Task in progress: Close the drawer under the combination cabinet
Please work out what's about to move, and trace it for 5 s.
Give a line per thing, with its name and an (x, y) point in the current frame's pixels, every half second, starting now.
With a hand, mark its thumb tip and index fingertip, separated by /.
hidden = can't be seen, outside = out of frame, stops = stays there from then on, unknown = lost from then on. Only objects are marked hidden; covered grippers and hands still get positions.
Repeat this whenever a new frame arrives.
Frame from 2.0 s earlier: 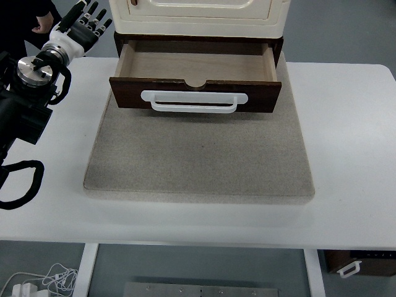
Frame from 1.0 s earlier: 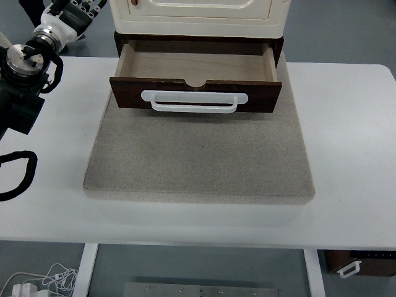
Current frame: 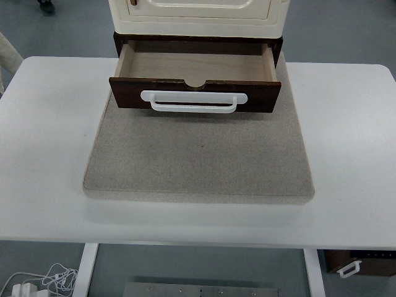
dark wooden drawer with white handle: (196, 79) (196, 79) (196, 79) (196, 79) (196, 79) (196, 79) (196, 79) (195, 78) (195, 76) (195, 72) (196, 67)
black and white robot hand: outside outside outside (244, 84)/(303, 2) (238, 156)/(293, 99) (226, 188)/(270, 146) (207, 188)/(242, 150) (195, 177)/(225, 142) (194, 165)/(222, 129) (192, 153)/(217, 119) (191, 138)/(212, 103)

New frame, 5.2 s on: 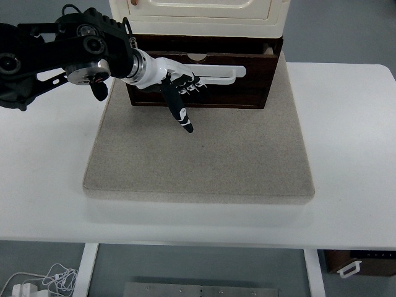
black and white robot hand: (191, 132)/(210, 96) (190, 123)/(206, 86) (187, 112)/(201, 75) (194, 110)/(211, 71) (211, 96)/(232, 58) (245, 38)/(264, 10) outside outside outside outside (54, 0)/(68, 0)

